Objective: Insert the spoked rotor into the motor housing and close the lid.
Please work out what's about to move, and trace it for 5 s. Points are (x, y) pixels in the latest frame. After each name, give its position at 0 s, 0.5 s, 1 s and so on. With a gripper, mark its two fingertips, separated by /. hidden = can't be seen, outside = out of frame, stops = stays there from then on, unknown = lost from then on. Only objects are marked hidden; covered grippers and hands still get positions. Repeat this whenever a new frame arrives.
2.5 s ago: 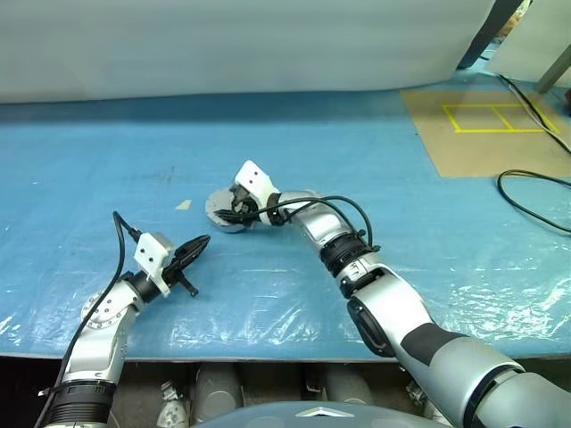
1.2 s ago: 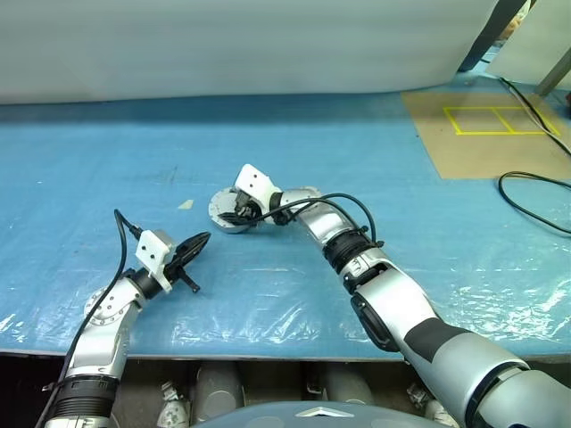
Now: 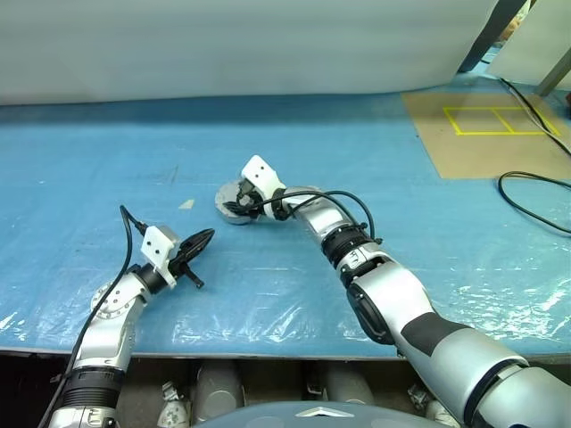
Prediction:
round silver motor housing with lid: (237, 202) (236, 204) (235, 207) (237, 210) (238, 213) (237, 219) (237, 218) (237, 214) stops
right gripper: (223, 204)/(241, 183) (221, 207)/(239, 185) (222, 210)/(238, 187) (224, 214)/(239, 190) (227, 218)/(240, 193) (225, 225)/(238, 198) (226, 224)/(237, 197) (225, 220)/(238, 193) stops

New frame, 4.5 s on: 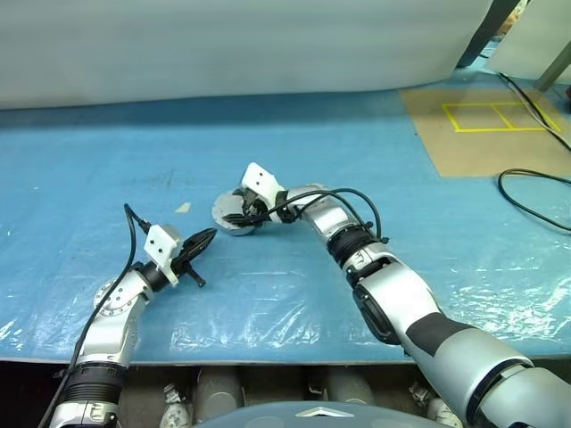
left gripper: (215, 228)/(216, 231) (215, 229)/(216, 232) (216, 230)/(217, 232) (216, 230)/(217, 233) (216, 230)/(217, 233) (216, 230)/(217, 233) (216, 230)/(217, 233) (216, 215)/(217, 218) (221, 199)/(222, 202) (227, 194)/(227, 198) (235, 193)/(235, 197)

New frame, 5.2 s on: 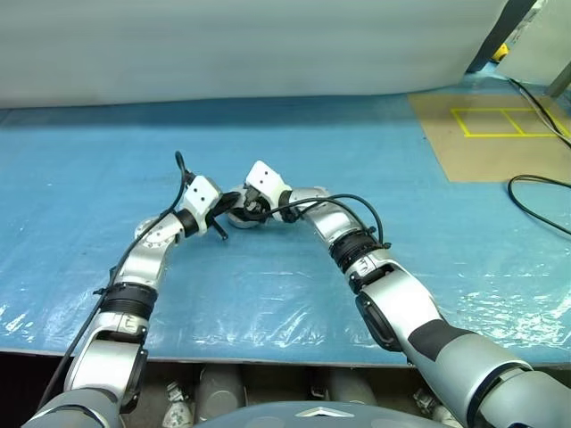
round silver motor housing with lid: (244, 207) (244, 208) (245, 208) (243, 208) (241, 208) (240, 207) (237, 206) (233, 203) (232, 179) (229, 170) (221, 173)
left gripper: (239, 193)/(239, 196) (244, 193)/(244, 197) (246, 195)/(246, 199) (246, 197)/(246, 200) (240, 196)/(240, 199) (239, 196)/(239, 198) (235, 194)/(236, 197) (220, 189)/(220, 194) (211, 186)/(210, 194) (206, 178)/(205, 189) (219, 171)/(216, 185)
right gripper: (229, 210)/(245, 186) (229, 212)/(248, 186) (242, 219)/(256, 188) (243, 213)/(260, 191) (252, 214)/(259, 212) (245, 203)/(252, 211) (245, 200)/(252, 210) (246, 196)/(251, 207) (248, 172)/(249, 185) (247, 163)/(247, 177) (240, 166)/(242, 179)

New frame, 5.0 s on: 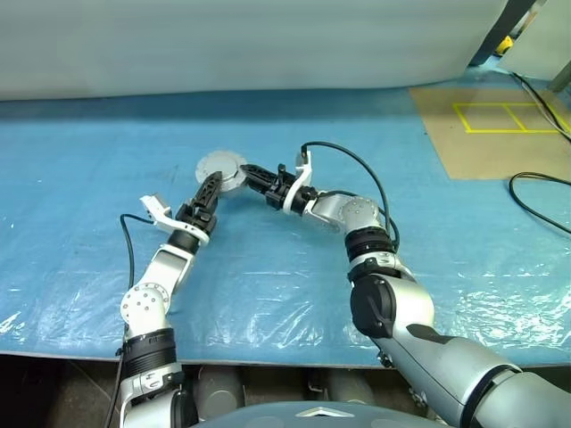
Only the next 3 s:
round silver motor housing with lid: (221, 173) (219, 172) (220, 172) (178, 178) (120, 193) (112, 199) (104, 205)
left gripper: (219, 171)/(216, 185) (219, 164)/(216, 180) (219, 164)/(216, 180) (171, 168)/(173, 183) (112, 184)/(116, 197) (87, 193)/(97, 210) (53, 203)/(69, 226)
right gripper: (240, 166)/(242, 179) (238, 166)/(241, 179) (236, 163)/(241, 181) (235, 158)/(243, 178) (227, 159)/(236, 176) (221, 169)/(230, 182) (213, 184)/(219, 191)

